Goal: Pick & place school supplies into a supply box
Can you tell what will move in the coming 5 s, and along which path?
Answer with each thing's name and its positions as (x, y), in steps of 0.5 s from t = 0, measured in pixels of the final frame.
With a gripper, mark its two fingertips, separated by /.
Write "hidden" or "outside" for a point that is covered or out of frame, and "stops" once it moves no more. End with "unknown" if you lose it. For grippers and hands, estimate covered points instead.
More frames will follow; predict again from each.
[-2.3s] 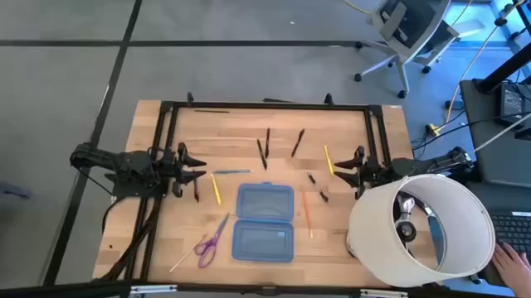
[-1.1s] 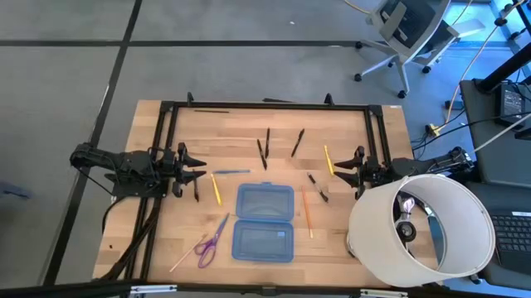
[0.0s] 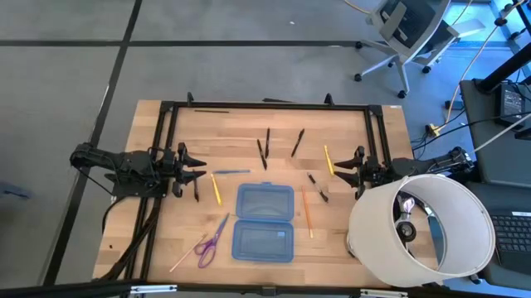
robot's left gripper: (207, 164)/(206, 172) (207, 164)/(206, 172) (207, 163)/(207, 170) (204, 151)/(205, 158) (203, 142)/(207, 148) (177, 169)/(184, 171) (191, 179)/(198, 180) (193, 182)/(201, 184) (195, 188)/(202, 188) (194, 193)/(201, 193) (193, 195)/(200, 195)

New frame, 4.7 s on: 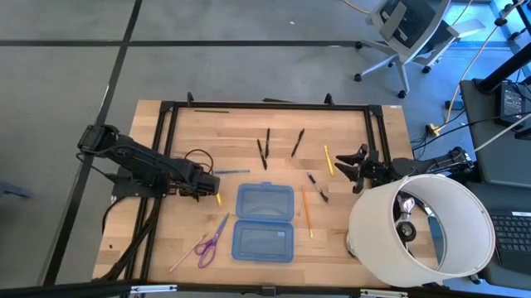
black pen: (196, 185) (196, 185) (196, 185) (205, 187) (248, 203) (258, 235) (262, 238) stops
robot's left gripper: (193, 194)/(200, 194) (194, 194)/(200, 195) (196, 193)/(198, 194) (206, 193)/(208, 193) (248, 209)/(248, 210) (252, 237)/(252, 238) (253, 232)/(254, 234) (254, 229)/(254, 233) (249, 184)/(250, 188) (233, 166)/(234, 169) (230, 164)/(232, 167)

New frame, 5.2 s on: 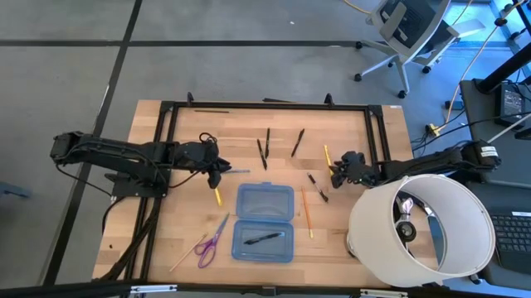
yellow pen: (329, 161) (328, 162) (327, 162) (326, 161) (325, 162) (319, 158) (307, 149) (291, 139) (258, 150) (244, 188) (248, 219)
robot's left gripper: (230, 164)/(232, 167) (230, 164)/(232, 167) (230, 164)/(232, 167) (229, 164)/(230, 167) (228, 165)/(229, 168) (226, 165)/(228, 169) (225, 164)/(226, 168) (220, 162)/(221, 165) (213, 168)/(213, 171) stops
robot's right gripper: (329, 167)/(334, 163) (330, 170)/(334, 166) (331, 170)/(333, 168) (331, 171)/(334, 168) (331, 168)/(333, 166) (323, 169)/(325, 167) (312, 161)/(314, 158) (293, 143)/(295, 141) (262, 148)/(262, 144) (250, 192)/(250, 189) (258, 224)/(257, 221)

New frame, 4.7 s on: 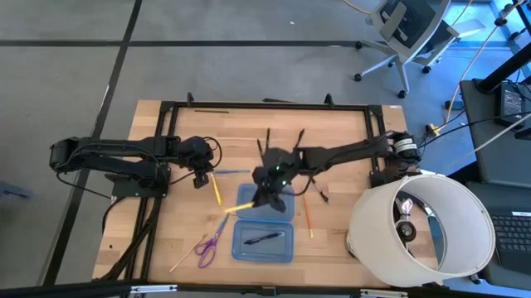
yellow pen: (244, 206) (251, 227) (261, 226) stops
robot's right gripper: (253, 208)/(252, 205) (260, 226)/(259, 223) (269, 226)/(269, 222) (271, 232)/(271, 228) (271, 232)/(271, 229) (272, 233)/(271, 227) (279, 205)/(281, 200) (306, 188)/(310, 183) (320, 193)/(324, 189) (320, 196)/(324, 192) (319, 199)/(322, 195)

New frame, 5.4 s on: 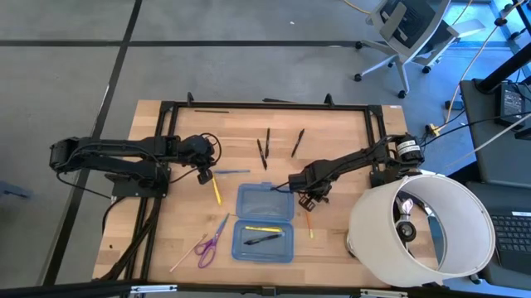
black and silver pen: (317, 190) (307, 189) (282, 197) (267, 217) (269, 230) stops
robot's left gripper: (215, 160)/(216, 164) (215, 161)/(216, 164) (215, 161)/(216, 164) (215, 161)/(216, 164) (215, 161)/(216, 164) (215, 161)/(216, 164) (215, 161)/(216, 164) (217, 168)/(217, 172) (221, 182)/(219, 186) (219, 192)/(217, 195) (220, 191)/(218, 194)
robot's right gripper: (319, 199)/(321, 197) (309, 197)/(311, 194) (277, 200)/(278, 197) (268, 224)/(269, 221) (271, 236)/(271, 233) (272, 236)/(272, 233) (272, 236)/(272, 232) (275, 237)/(275, 232) (270, 237)/(270, 231) (270, 221)/(271, 215) (268, 217)/(270, 211)

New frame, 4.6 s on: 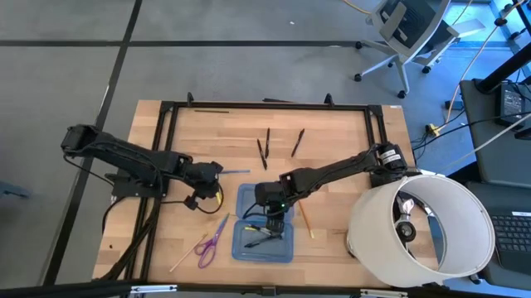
yellow pen: (217, 190) (217, 190) (217, 190) (216, 191) (214, 193) (215, 194) (218, 194) (220, 200) (240, 207) (251, 217) (253, 227)
robot's left gripper: (219, 192)/(217, 196) (221, 190)/(218, 195) (222, 189)/(217, 197) (223, 193)/(218, 201) (220, 198)/(217, 202) (222, 200)/(221, 202) (224, 199)/(223, 201) (228, 207)/(227, 210) (250, 209)/(249, 212) (263, 219)/(262, 222) (262, 231)/(261, 234)
robot's right gripper: (269, 220)/(270, 215) (268, 216)/(269, 211) (268, 216)/(269, 211) (268, 215)/(269, 209) (268, 215)/(269, 210) (269, 215)/(270, 209) (275, 198)/(275, 192) (281, 182)/(282, 176) (296, 180)/(299, 176) stops

